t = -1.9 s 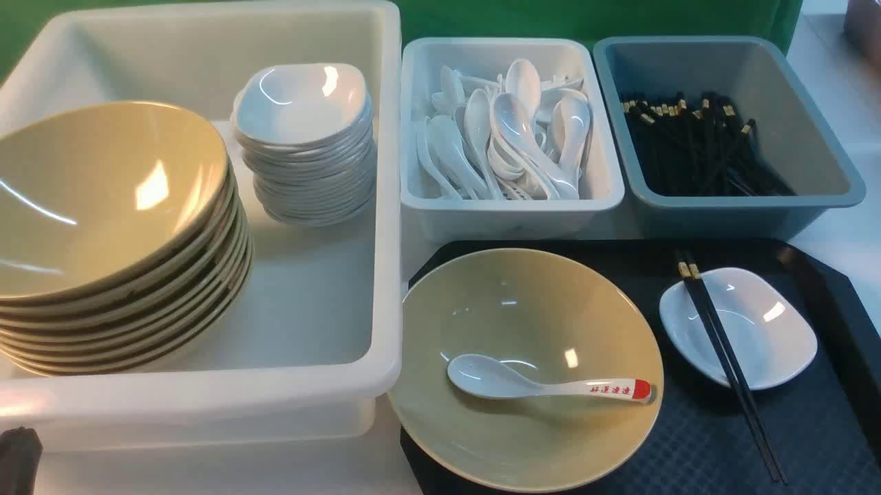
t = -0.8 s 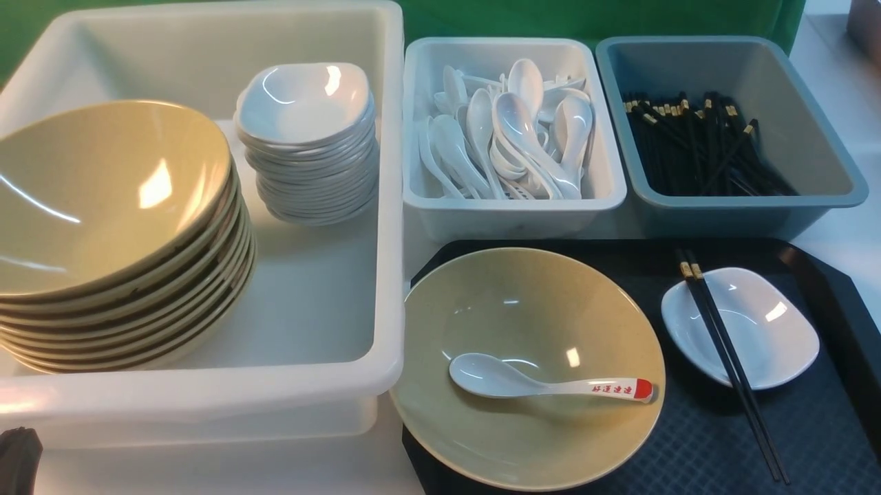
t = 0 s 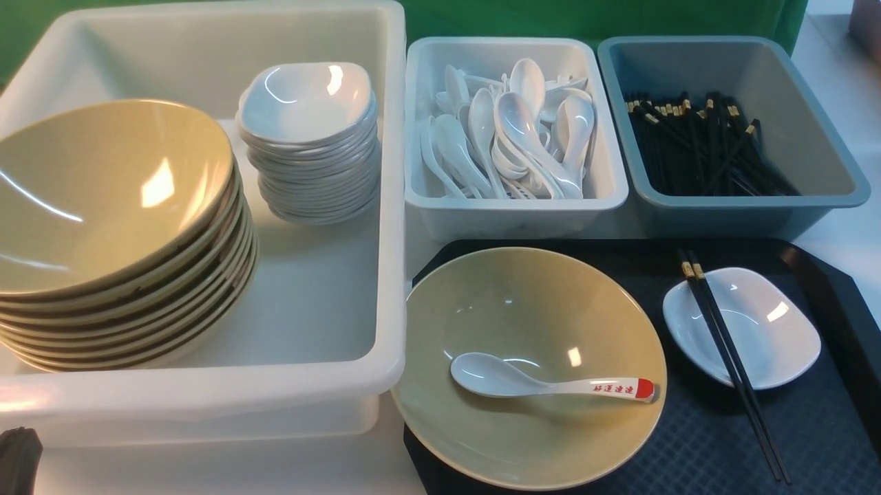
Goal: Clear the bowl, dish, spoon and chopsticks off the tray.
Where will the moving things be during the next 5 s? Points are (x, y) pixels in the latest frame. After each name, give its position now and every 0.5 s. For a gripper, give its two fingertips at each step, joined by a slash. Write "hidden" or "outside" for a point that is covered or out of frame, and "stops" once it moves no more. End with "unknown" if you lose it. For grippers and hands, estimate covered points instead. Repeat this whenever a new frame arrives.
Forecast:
black chopsticks: (732, 364) (732, 364) (732, 364) (732, 364) (732, 364) (732, 364) (732, 364) (732, 364) (732, 364) (763, 352) (751, 294)
robot's left gripper: (31, 446)/(31, 446) (24, 444)/(24, 444) (12, 391)/(12, 391) outside outside (27, 323)/(27, 323) (299, 309)/(299, 309) (441, 356)/(441, 356) (441, 357)/(441, 357) (444, 353)/(444, 353) (452, 355)/(452, 355)
robot's right gripper: outside outside outside outside outside outside (833, 313)/(846, 308) (728, 311)/(782, 294) (691, 330)/(734, 319) (714, 330)/(730, 325) (725, 94)/(742, 88)

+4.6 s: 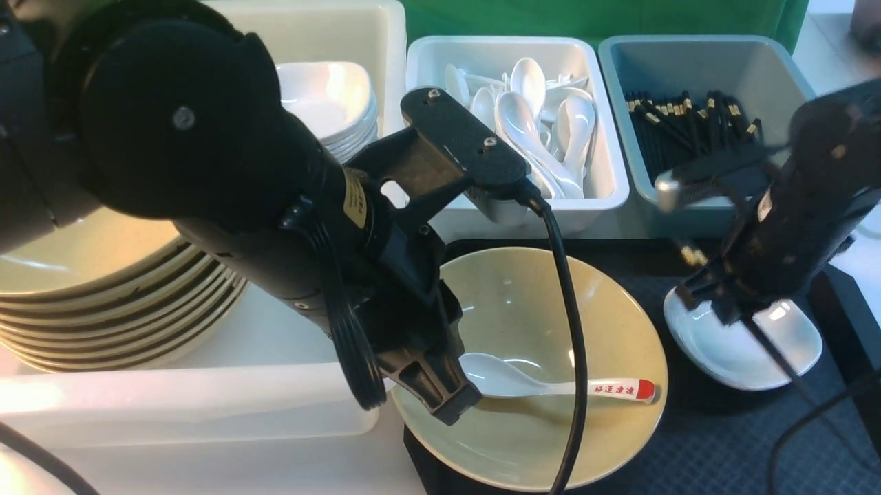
black chopsticks: (771, 349) (746, 281) (720, 212) (695, 143) hidden hidden hidden hidden (692, 143) stops
white spoon with red markings: (549, 381) (549, 381) (549, 381) (549, 381) (549, 381) (549, 381) (541, 322) (542, 182) (544, 66) (529, 107) (529, 107)
robot's left gripper: (445, 351)/(445, 351) (460, 364)/(460, 364) (496, 345)/(496, 345) (514, 309)/(514, 309) (397, 342)/(397, 342) (316, 437)/(316, 437) (326, 425)/(326, 425) (336, 407)/(336, 407) (359, 401)/(359, 401) (406, 353)/(406, 353) (480, 257)/(522, 288)
robot's right gripper: (721, 316)/(737, 311) (722, 46)/(740, 41) (694, 26)/(709, 27) (694, 54)/(742, 49) (645, 123)/(688, 94) (574, 387)/(589, 335) (569, 417)/(574, 391) (543, 149)/(552, 138) (514, 64)/(540, 58) (576, 98)/(622, 72) (736, 228)/(753, 214)

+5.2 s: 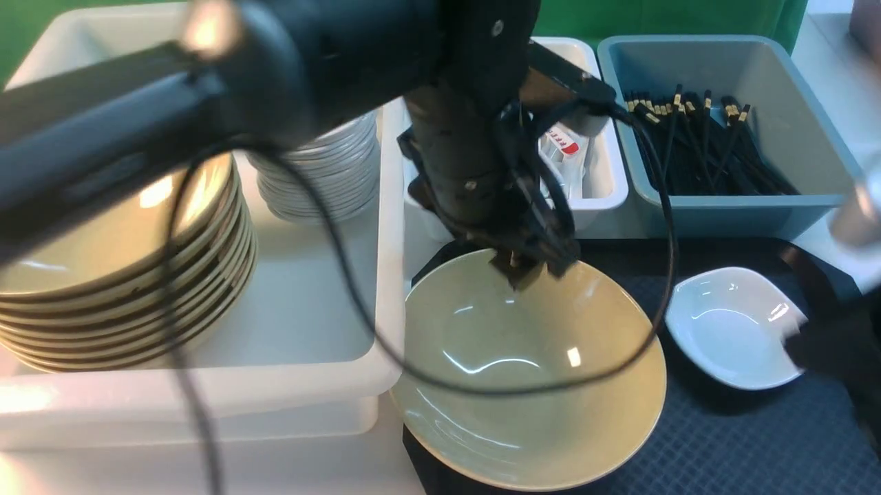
large beige bowl: (529, 368) (536, 367) (544, 365) (541, 230) (431, 107) (122, 105) (86, 180) (78, 190) stops
robot's left gripper: (473, 234)/(519, 271) (453, 235)/(489, 265) (483, 272)/(506, 291) (551, 170)/(552, 171) (257, 32)/(259, 32) outside outside outside (299, 94)/(366, 103) (638, 267)/(694, 291) (671, 303)/(714, 320)
robot's right gripper: (793, 351)/(809, 336) (815, 409)/(830, 393) (806, 392)/(821, 374) (797, 376)/(815, 356) (762, 234)/(779, 213) (680, 253)/(694, 230) (646, 300)/(655, 269) (657, 279)/(668, 248) (732, 229)/(750, 204) outside outside

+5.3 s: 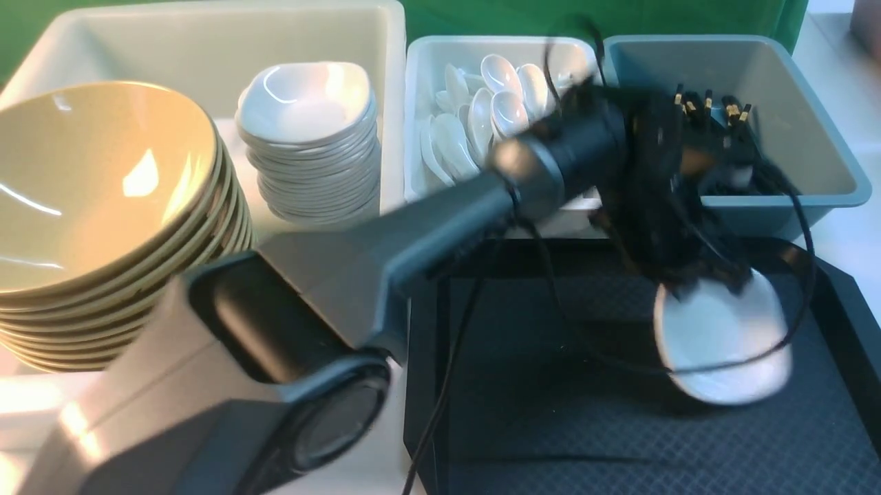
small white dish: (723, 334) (477, 21) (317, 39) (304, 72) (303, 96) stops
robot's left gripper: (687, 290)/(689, 291) outside (255, 14)/(256, 14) (262, 53)/(283, 52) outside outside outside outside stops
robot's right gripper: outside (689, 301)/(692, 297) (627, 291)/(630, 286) (634, 306)/(636, 301) (637, 310)/(640, 305) (659, 272)/(662, 266) (712, 251)/(716, 245) (878, 208)/outside outside outside outside

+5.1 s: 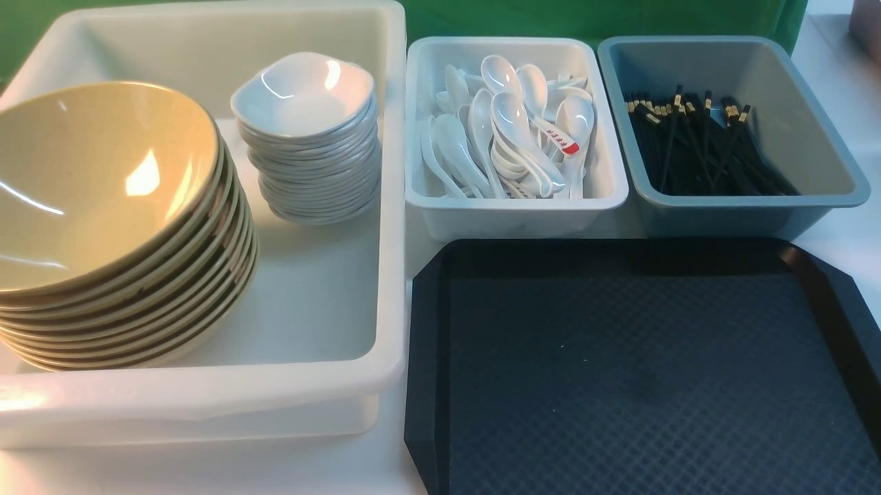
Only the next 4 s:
robot's left gripper: outside outside outside outside outside (22, 399)/(22, 399) (37, 445)/(37, 445) stops

